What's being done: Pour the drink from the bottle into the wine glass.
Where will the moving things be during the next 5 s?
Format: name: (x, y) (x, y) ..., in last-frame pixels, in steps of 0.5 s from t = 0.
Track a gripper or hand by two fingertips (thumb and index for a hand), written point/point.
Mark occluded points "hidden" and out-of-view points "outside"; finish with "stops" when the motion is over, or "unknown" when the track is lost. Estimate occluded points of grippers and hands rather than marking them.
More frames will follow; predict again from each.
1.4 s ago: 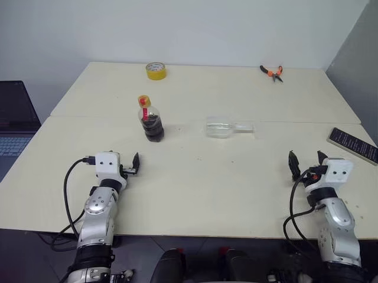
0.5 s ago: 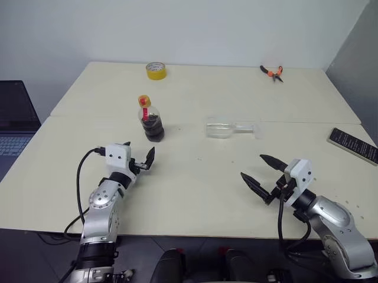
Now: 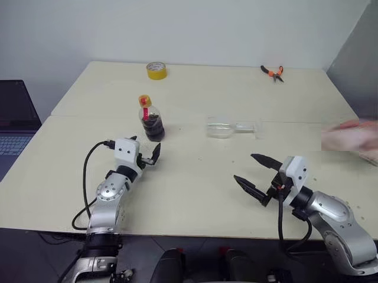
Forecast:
plastic bottle of dark drink: (151, 120) (152, 119) (152, 119) (154, 119) (158, 119) (178, 137) (193, 150) (200, 155) (202, 157) (205, 159) (207, 160)
yellow bottle cap: (144, 101) (145, 100) (146, 99) (149, 99) (153, 100) (177, 119) (196, 133) (205, 139) (208, 141) (211, 143) (213, 146)
clear wine glass: (231, 128) (231, 127) (231, 127) (232, 125) (232, 123) (231, 118) (230, 113) stops
left gripper: (136, 136)/(160, 143) (139, 130)/(163, 135) (142, 123)/(166, 127) (146, 119)/(168, 122) (148, 117)/(167, 120) (169, 135)/(188, 140) (187, 147)/(203, 156) (194, 151)/(209, 162) (197, 152)/(211, 164) (199, 153)/(213, 166) (201, 154)/(215, 167)
right gripper: (233, 175)/(250, 154) (229, 174)/(245, 152) (224, 172)/(240, 150) (221, 171)/(237, 148) (220, 171)/(236, 149) (218, 170)/(235, 146) (209, 159)/(226, 134) (197, 146)/(216, 126) (196, 143)/(213, 127) (201, 146)/(210, 133) (207, 152)/(208, 138)
human hand: (359, 154)/(340, 126) (360, 158)/(344, 138) (361, 162)/(347, 149) (365, 163)/(350, 154) outside outside outside outside outside outside outside

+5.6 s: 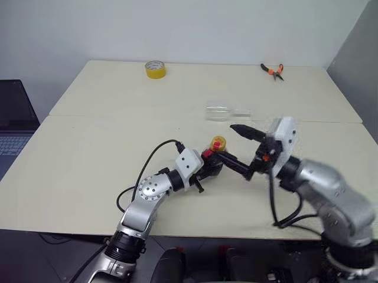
plastic bottle of dark drink: (213, 158) (219, 158) (220, 158) (222, 160) stops
yellow bottle cap: (218, 144) (223, 143) (224, 144) (228, 147) stops
left gripper: (207, 152)/(221, 165) (212, 153)/(226, 166) (213, 153)/(227, 166) stops
right gripper: (215, 152)/(230, 126) (208, 140)/(228, 127) (214, 142)/(222, 134) (221, 153)/(225, 137) (228, 161)/(239, 133) (222, 148)/(241, 126) (226, 151)/(247, 129) (229, 157)/(249, 134) (225, 150)/(246, 129) (238, 161)/(258, 140) (225, 152)/(245, 133)

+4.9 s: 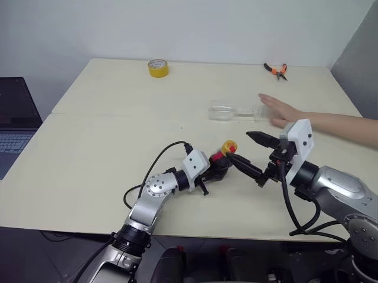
plastic bottle of dark drink: (221, 161) (222, 160) (223, 159) (220, 158) (217, 157) (217, 155) (216, 155) (193, 140) (155, 129) (146, 127) (144, 127)
yellow bottle cap: (229, 148) (230, 147) (230, 146) (250, 157) (273, 172) (286, 183) (283, 186) (281, 186) (283, 186) hidden hidden
clear wine glass: (233, 111) (233, 127) (233, 144) (243, 142) (250, 141) (254, 140) stops
left gripper: (215, 154)/(229, 167) (216, 154)/(229, 167) (217, 153)/(230, 166) (214, 153)/(228, 166) (210, 152)/(224, 165) (210, 151)/(224, 164) (209, 150)/(224, 163) (186, 136)/(201, 146) (145, 129)/(162, 132) (138, 137)/(158, 140) (140, 148)/(163, 153)
right gripper: (225, 153)/(246, 133) (224, 151)/(241, 136) (223, 149)/(236, 140) (243, 159)/(255, 152) (267, 174)/(279, 168) (279, 186)/(292, 181) (272, 192)/(291, 184) (255, 176)/(277, 157) (210, 165)/(224, 140) (208, 164)/(223, 137) (218, 164)/(235, 138)
human hand: (272, 121)/(260, 99) (269, 138)/(259, 119) (266, 155)/(257, 139) (274, 152)/(266, 135) (280, 150)/(273, 135) (283, 151)/(279, 135) outside outside outside outside outside

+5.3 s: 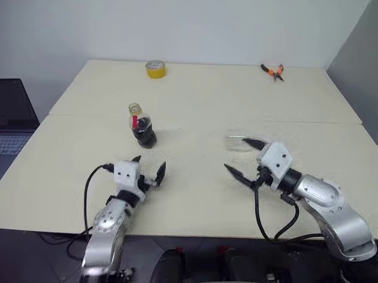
clear wine glass: (254, 140) (254, 140) (254, 140) (252, 139) (248, 129) (231, 122) (211, 123) (212, 131) (222, 133) (220, 133) (218, 133)
left gripper: (141, 155)/(165, 161) (167, 141)/(187, 160) (187, 145)/(200, 169) (190, 146)/(204, 169) (181, 145)/(196, 166) (170, 144)/(186, 165) (166, 142)/(181, 164) (167, 136)/(182, 159) (166, 130)/(180, 153) (165, 133)/(180, 156) (155, 136)/(174, 156)
right gripper: (224, 164)/(242, 139) (253, 161)/(267, 138) (259, 154)/(272, 128) (262, 146)/(269, 131) (260, 135)/(263, 128) (236, 132)/(240, 127) (207, 137)/(213, 134) (206, 144)/(215, 139) (201, 150)/(222, 131) (212, 165)/(230, 145) (222, 178)/(237, 156)

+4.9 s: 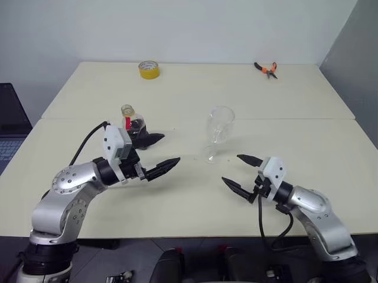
plastic bottle of dark drink: (137, 127) (139, 127) (142, 126) (145, 124) (148, 121) (175, 99) (200, 92) (203, 94) (205, 93) stops
left gripper: (165, 136)/(181, 157) (118, 140)/(146, 148) (123, 130)/(152, 137) (130, 125)/(154, 129) (137, 120)/(156, 123) (166, 97)/(182, 103) (192, 87)/(204, 97) (199, 84)/(203, 97) (205, 83)/(201, 96) (208, 82)/(199, 94) (210, 81)/(199, 94)
right gripper: (221, 177)/(237, 156) (223, 183)/(236, 155) (217, 183)/(229, 152) (217, 180)/(229, 150) (217, 178)/(231, 148) (219, 166)/(236, 139) (221, 154)/(242, 129) (219, 148)/(242, 125) (217, 149)/(239, 125) stops

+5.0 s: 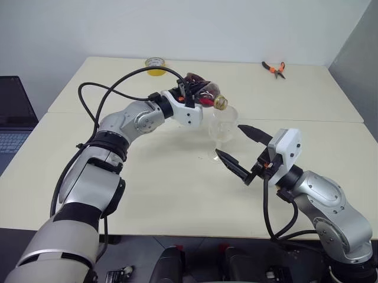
plastic bottle of dark drink: (206, 92) (206, 88) (207, 86) (206, 86) (205, 84) (203, 82) (203, 81) (202, 79) (201, 77) (185, 77) (148, 102)
left gripper: (210, 81)/(199, 94) (210, 78)/(198, 90) (210, 77)/(198, 89) (209, 77)/(197, 89) (208, 75)/(196, 88) (207, 73)/(195, 86) (206, 71)/(194, 84) (201, 70)/(196, 83) (196, 68)/(197, 82) (174, 74)/(188, 84) (137, 103)/(155, 105)
right gripper: (215, 149)/(237, 126) (216, 148)/(238, 126) (220, 143)/(244, 122) (226, 136)/(251, 116) (225, 137)/(251, 117) (225, 138)/(250, 118) (224, 140)/(249, 119) (223, 140)/(247, 120) (222, 141)/(245, 120) (216, 147)/(239, 123) (209, 159)/(227, 129)

